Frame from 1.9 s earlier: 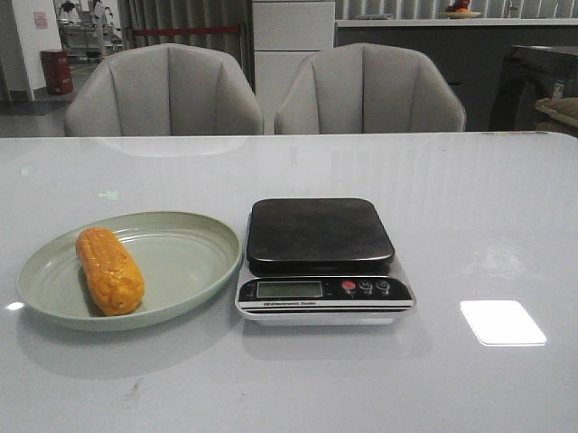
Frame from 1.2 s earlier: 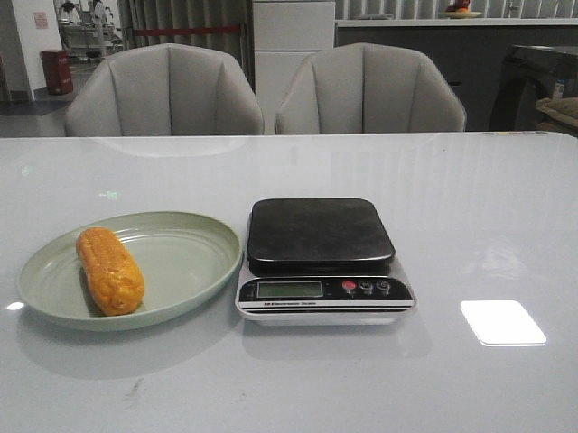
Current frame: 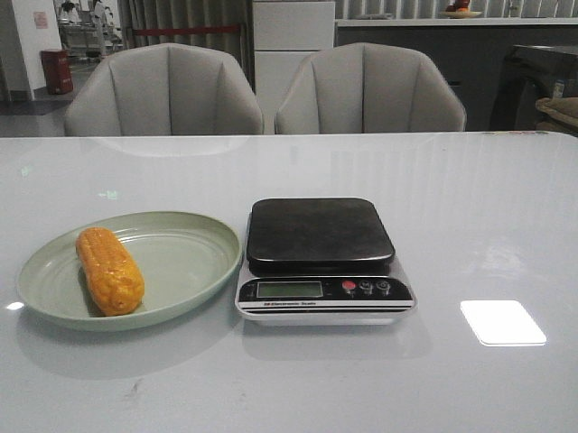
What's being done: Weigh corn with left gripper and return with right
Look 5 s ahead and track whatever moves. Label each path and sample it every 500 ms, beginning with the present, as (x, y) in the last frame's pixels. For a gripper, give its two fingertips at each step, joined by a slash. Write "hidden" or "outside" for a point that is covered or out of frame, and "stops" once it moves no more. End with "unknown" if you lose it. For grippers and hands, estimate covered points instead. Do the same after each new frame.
orange corn cob: (110, 271) (110, 271) (110, 271) (105, 268) (131, 251) (205, 224) (296, 197) (320, 214) (321, 221) stops
robot's left gripper: outside outside outside/(8, 146) (71, 273)/(133, 264) (118, 297)/(165, 290) (211, 209)/(240, 204) (307, 204)/(338, 200) (312, 236)/(371, 229) (270, 153)/(331, 144) (108, 87)/(175, 75) outside

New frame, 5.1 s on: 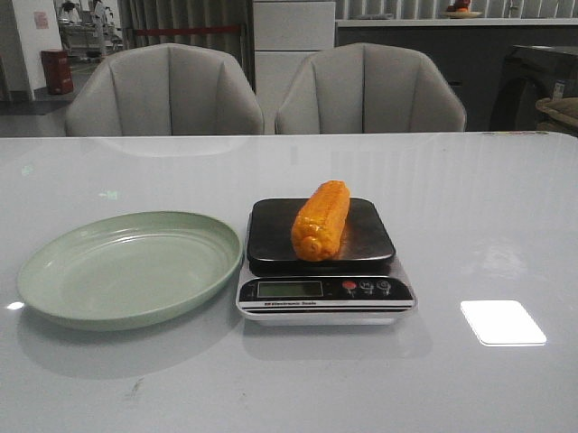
orange corn cob: (321, 221) (321, 221) (321, 221) (321, 221) (321, 221) (320, 221) (318, 221) (203, 192) (130, 269) stops
robot's right gripper: outside outside outside outside (391, 53)/(468, 75) (296, 165)/(365, 175) (277, 245)/(339, 252) (160, 216)/(216, 229) (80, 276)/(151, 287) (118, 160)/(197, 169) (217, 40)/(302, 49)

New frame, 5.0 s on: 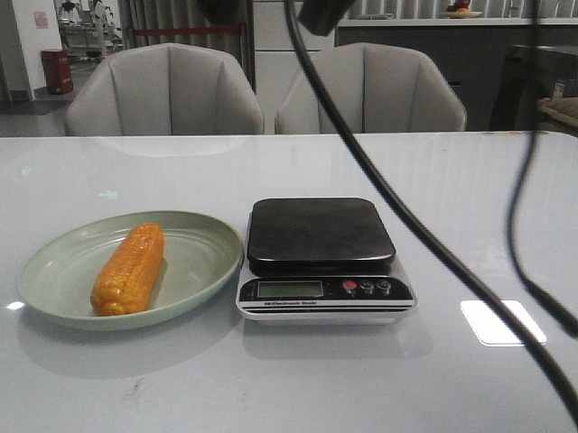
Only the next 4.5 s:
robot's right gripper: (218, 39)/(303, 48) (372, 27)/(460, 41) outside outside stops

